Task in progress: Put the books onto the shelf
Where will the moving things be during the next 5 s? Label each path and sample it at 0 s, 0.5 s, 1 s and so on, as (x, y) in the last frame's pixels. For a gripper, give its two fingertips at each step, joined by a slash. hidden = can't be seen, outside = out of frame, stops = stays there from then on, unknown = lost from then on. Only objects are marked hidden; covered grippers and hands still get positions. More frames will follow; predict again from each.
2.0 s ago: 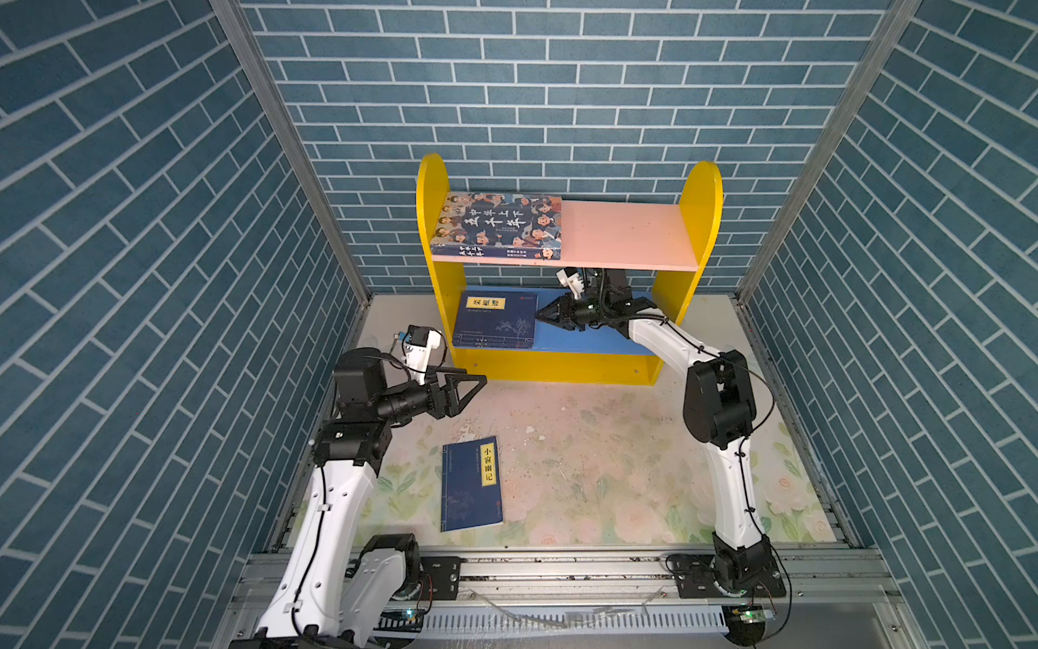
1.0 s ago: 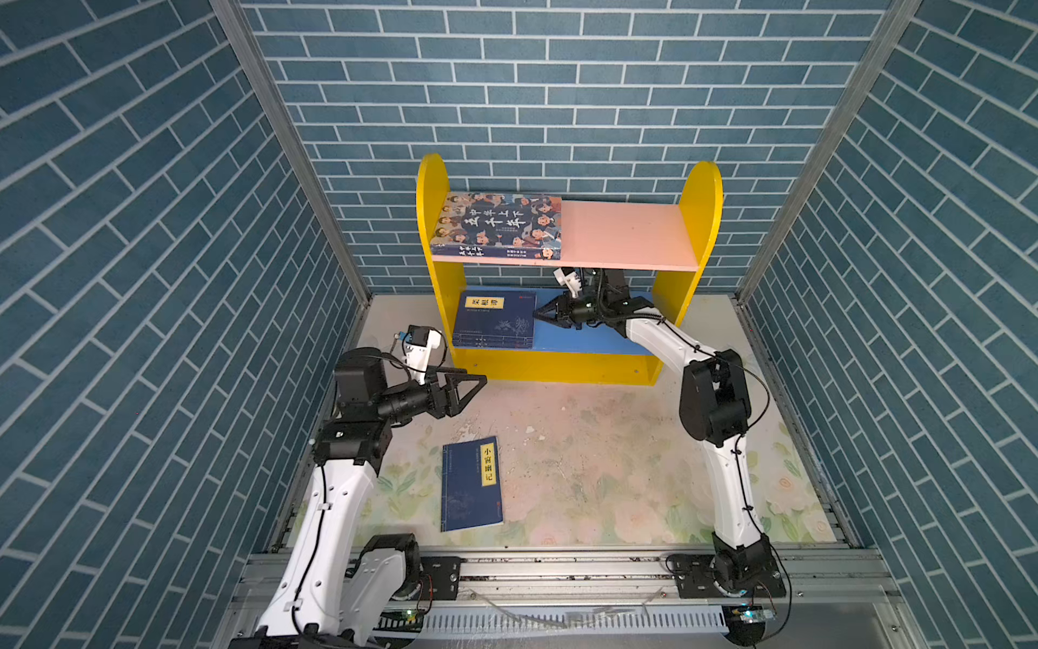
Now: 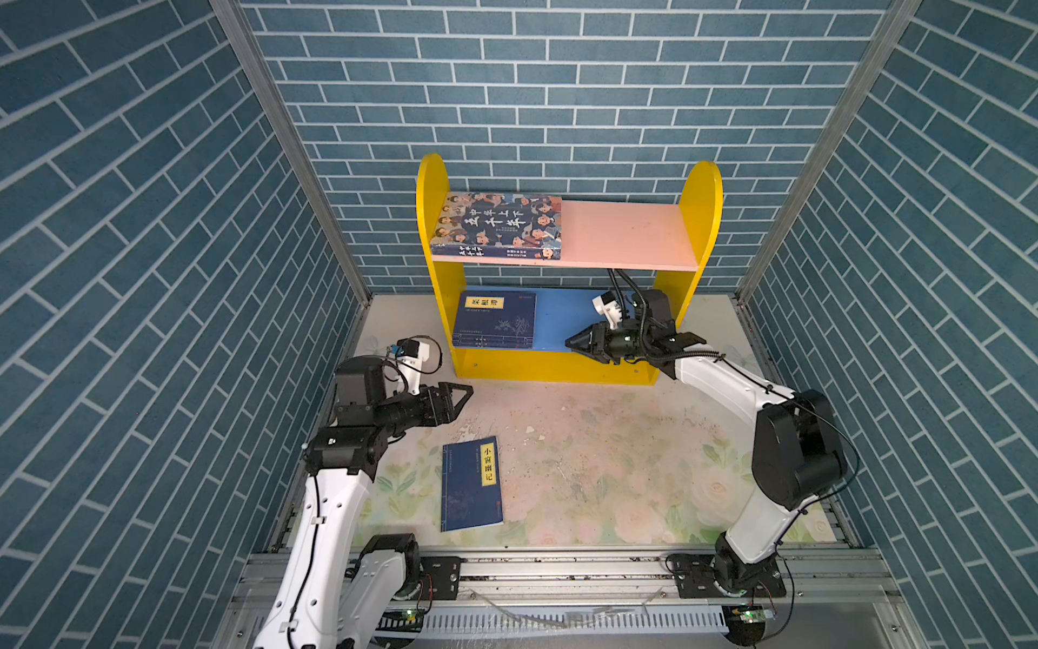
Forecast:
navy book with long yellow label: (472, 484) (472, 484) (472, 484) (474, 484) (480, 484) (489, 480) (505, 464) (511, 464) (514, 463) (516, 462) (519, 449)
robot's left gripper: (448, 390)/(472, 389) (441, 446)/(466, 432) (437, 454)/(462, 441) (443, 468)/(469, 457) (457, 470)/(482, 460) (465, 469)/(489, 459) (476, 464)/(499, 456) (480, 467)/(502, 459) (487, 467)/(508, 459) (474, 438)/(496, 432) (466, 428)/(487, 423)
robot's right gripper: (566, 343)/(571, 347) (570, 406)/(578, 407) (545, 457)/(557, 457) (509, 466)/(523, 466) (499, 472)/(512, 472) (512, 468)/(515, 468) (532, 447)/(542, 447) (531, 459)/(542, 460) (529, 461)/(534, 461) (533, 458)/(535, 458) (537, 444)/(539, 444)

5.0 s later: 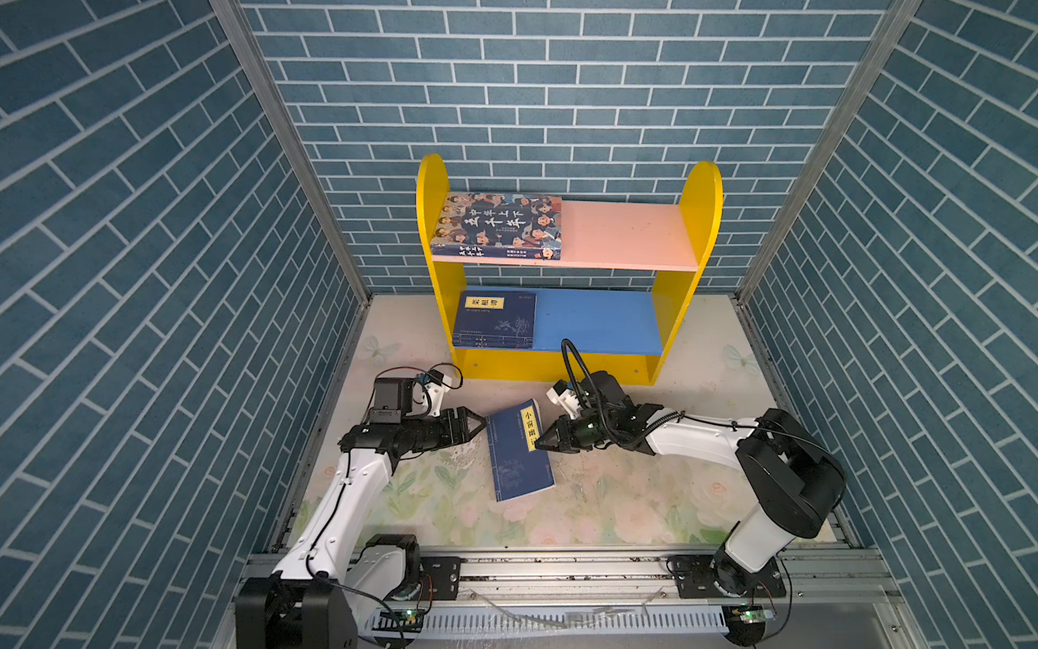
navy book with long yellow label: (519, 449) (525, 438) (522, 441) (518, 437) (513, 410) (506, 371) (501, 353) (498, 349) (499, 352) (501, 357) (513, 360)
robot's left gripper: (465, 428)/(486, 422) (475, 430)/(493, 423) (490, 421)/(500, 414) (504, 411)/(505, 410) (501, 382)/(502, 382) (483, 345)/(484, 344) (477, 337)/(477, 336) (475, 334)/(476, 332) (475, 336)/(475, 335) (472, 346)/(474, 343) (473, 366)/(481, 357)
robot's right gripper: (537, 445)/(539, 445) (542, 433)/(544, 433) (540, 434)/(542, 434) (537, 430)/(539, 430) (569, 394)/(580, 396) (569, 397)/(576, 403) (537, 399)/(541, 405) (524, 377)/(524, 384) (520, 374)/(520, 379) (519, 373)/(519, 374) (536, 370)/(536, 371)

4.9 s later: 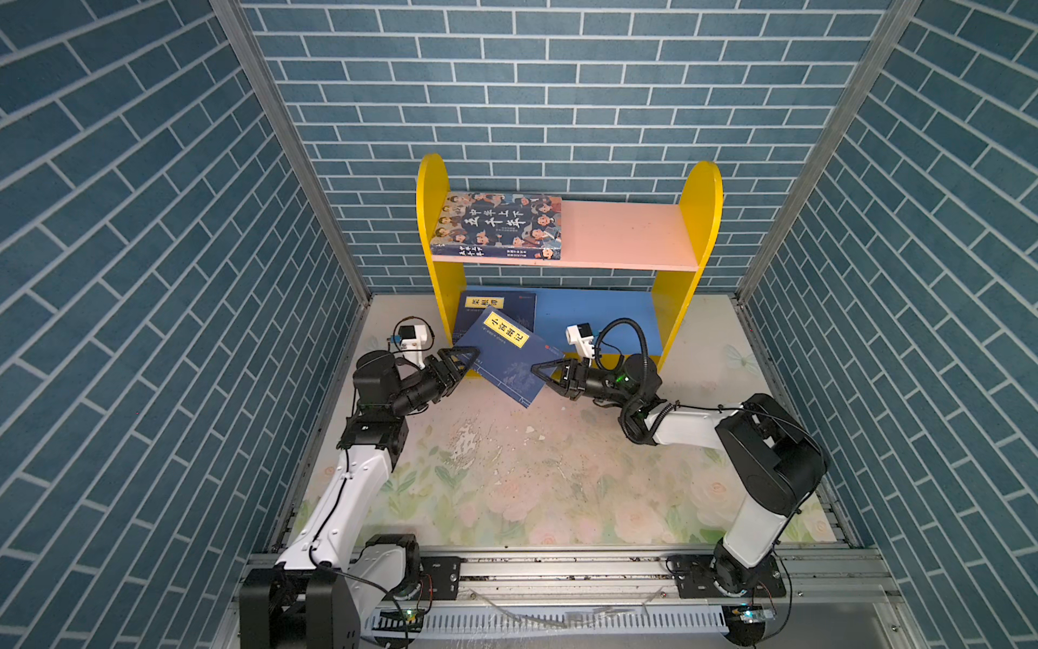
navy book with long yellow label: (509, 357) (527, 372) (533, 383) (535, 386) (530, 371) (528, 356) (528, 342) (527, 327) (523, 322) stops
robot's left gripper: (471, 362)/(478, 352) (483, 378)/(491, 373) (490, 384)/(496, 379) (511, 388)/(511, 388) (507, 375)/(508, 375) (504, 372)/(505, 371) (466, 375)/(479, 370) stops
robot's right gripper: (532, 370)/(531, 371) (555, 379)/(555, 380) (566, 388)/(566, 389) (566, 389)/(565, 391) (566, 387)/(564, 391) (558, 388)/(558, 389) (558, 363)/(558, 364) (548, 344)/(548, 345) (542, 334)/(542, 335) stops

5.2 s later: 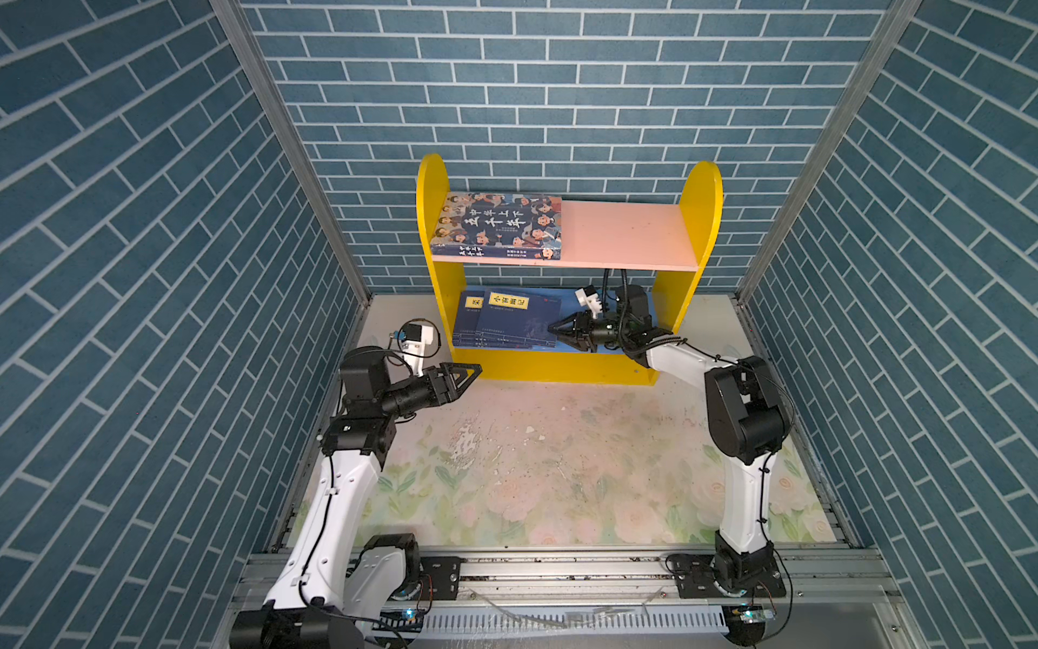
navy book with long yellow label: (521, 320) (519, 318) (516, 316) (510, 315) (504, 315) (500, 313) stops
robot's right gripper: (549, 328)/(553, 334) (551, 327)/(553, 330) (549, 324)/(550, 325) (539, 325)/(540, 326) (536, 323)/(537, 325) (531, 321)/(533, 322) stops

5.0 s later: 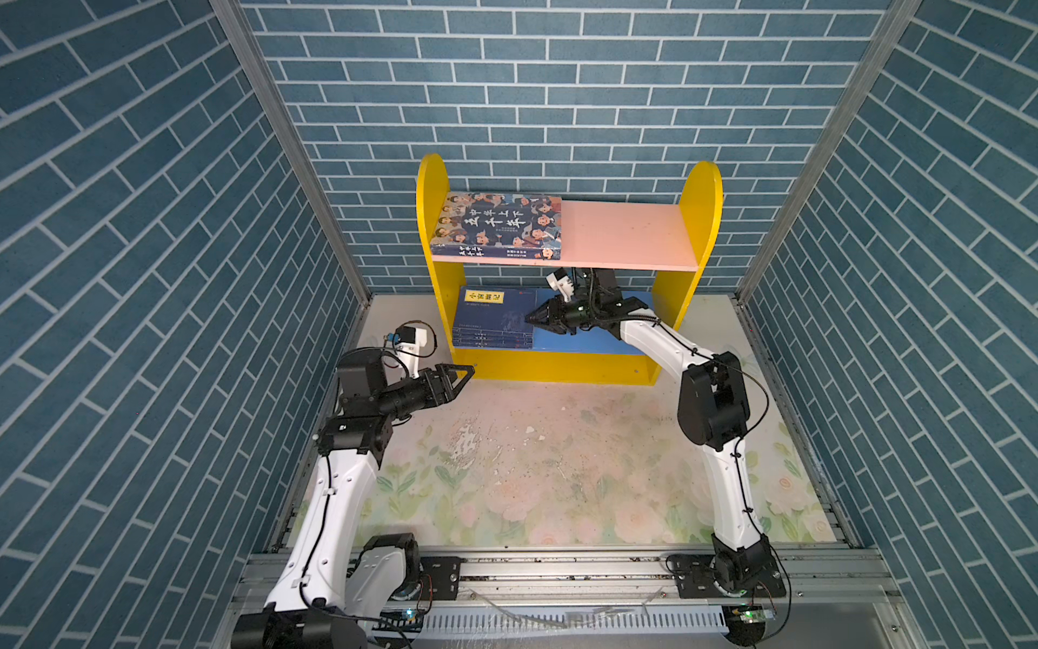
robot's left gripper: (457, 373)/(473, 369) (457, 373)/(472, 370) (447, 372)/(466, 377) (433, 371)/(450, 373) (432, 357)/(450, 359) (437, 354)/(454, 356) stops
robot's right gripper: (524, 320)/(529, 323) (527, 319)/(533, 323) (543, 325)/(548, 328) (545, 358)/(545, 358) (535, 356)/(535, 356) (528, 348)/(528, 348) (526, 347)/(526, 347) (525, 347)/(525, 348) (527, 350)/(527, 350) (531, 350)/(531, 350) (557, 313)/(557, 313)

